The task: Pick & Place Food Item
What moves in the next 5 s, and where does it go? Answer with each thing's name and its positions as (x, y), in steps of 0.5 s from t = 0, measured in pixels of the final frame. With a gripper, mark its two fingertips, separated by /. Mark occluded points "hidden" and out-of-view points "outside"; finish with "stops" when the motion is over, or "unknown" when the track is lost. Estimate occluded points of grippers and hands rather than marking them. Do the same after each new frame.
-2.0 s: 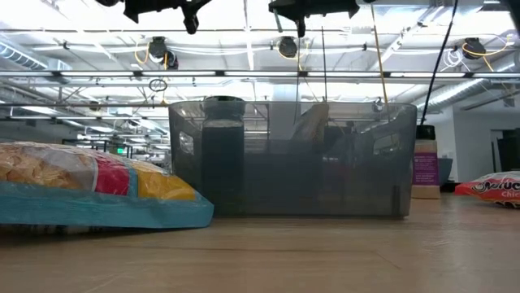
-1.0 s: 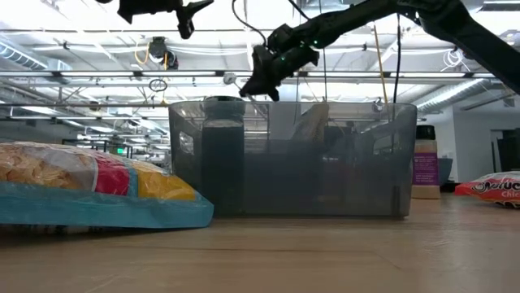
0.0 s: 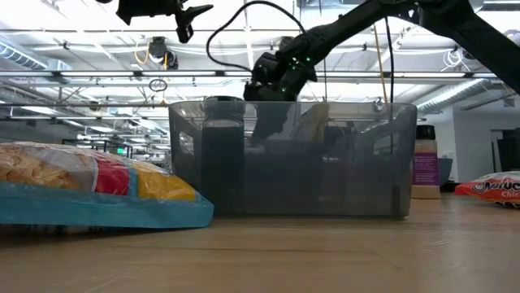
robot's left gripper: (213, 5)/outside (214, 5)/outside (216, 5)/outside (217, 6)/outside (219, 7)/outside (220, 5)/outside (221, 6)/outside (221, 6)/outside (210, 4)/outside outside outside
robot's right gripper: (251, 144)/(251, 144) (250, 152)/(250, 153) (253, 162)/(253, 162) (254, 168)/(254, 168) (254, 167)/(254, 167) (255, 174)/(256, 175) (255, 174)/(256, 175) (250, 172)/(254, 174) (250, 141)/(254, 143) (242, 65)/(247, 72) (275, 31)/(280, 42)

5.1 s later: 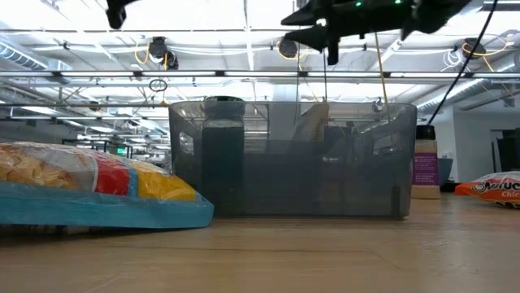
robot's left gripper: outside (188, 31)/(184, 8) (213, 40)/(211, 18) (219, 4)/outside outside (202, 11)/outside (190, 33)/(193, 17) (179, 47)/(181, 33) stops
robot's right gripper: (280, 24)/(284, 36) (285, 11)/(286, 28) (288, 14)/(290, 31) (286, 12)/(284, 33) outside/(286, 20) (303, 13)/(300, 27) (318, 91)/(318, 91) (337, 130)/(339, 125) (359, 159)/(360, 151) (358, 168)/(361, 162) (357, 166)/(358, 165)

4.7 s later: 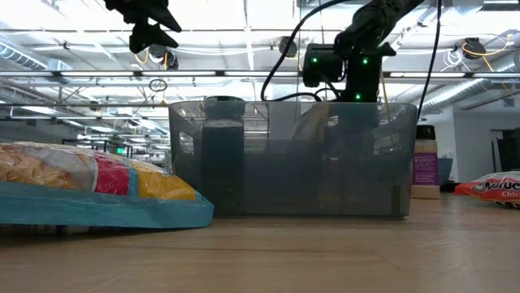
red and white snack packet: (348, 169) (353, 158) (358, 147) (360, 158) (361, 168) stops
robot's right gripper: (356, 168)/(359, 163) (358, 166)/(358, 166) (356, 128)/(356, 128) (349, 87)/(349, 87) (346, 74)/(346, 74) (334, 69)/(337, 72) (333, 102)/(334, 99) (343, 127)/(343, 122) (359, 153)/(360, 146) (371, 172)/(373, 163) (373, 169)/(373, 167)

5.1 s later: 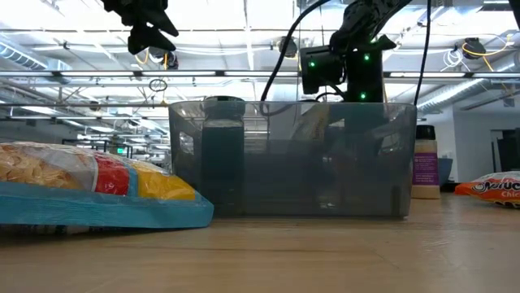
red and white snack packet: (361, 168) (349, 133) (337, 99) (322, 68) (296, 53) (272, 41) (261, 44) (256, 46) (250, 45) (250, 51) (254, 74)
robot's left gripper: (176, 50)/(179, 36) (177, 49)/(179, 35) (178, 49)/(180, 36) (186, 40)/(188, 26) (196, 41)/(197, 27) (206, 46)/(207, 34) (213, 33)/(212, 22) (219, 22)/(216, 11) (234, 5)/outside (234, 5)/outside outside
robot's right gripper: (374, 168)/(374, 168) (369, 136)/(369, 136) (364, 94)/(364, 94) (323, 40)/(323, 40) (289, 16)/(289, 16) (281, 9)/(281, 9) (266, 15)/(266, 15) (252, 16)/(252, 16) (252, 6)/(252, 6) (251, 9)/(251, 9) (256, 37)/(256, 37)

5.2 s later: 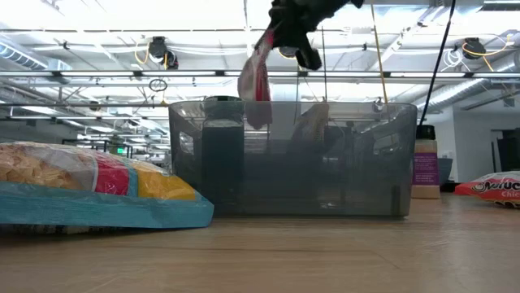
red and white snack packet: (256, 83) (261, 104) (268, 116) (276, 125) (283, 134) (286, 138) (288, 141) stops
robot's right gripper: (256, 49)/(256, 49) (261, 70)/(261, 70) (265, 84)/(265, 84) (275, 96)/(275, 96) (284, 105)/(284, 105) (288, 108)/(288, 108) (290, 110)/(290, 110) (291, 111)/(291, 111) (290, 111)/(291, 112) (289, 110)/(292, 114) (289, 89)/(292, 93)

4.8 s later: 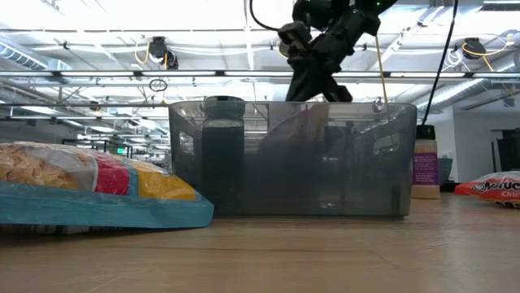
robot's left gripper: outside outside outside (177, 38)/(180, 22) (190, 46)/(193, 31) (180, 62)/(183, 49) (155, 87)/(161, 79) (168, 121)/(173, 116) (187, 114)/(189, 109) (180, 144)/(184, 139) (167, 157)/(176, 154)
robot's right gripper: (288, 104)/(291, 108) (294, 57)/(296, 61) (303, 44)/(305, 48) (315, 18)/(314, 35) (316, 7)/(313, 33) (316, 13)/(314, 38) (314, 26)/(314, 49) (314, 28)/(315, 51) (311, 22)/(309, 46) (317, 28)/(312, 50) (320, 38)/(317, 59)

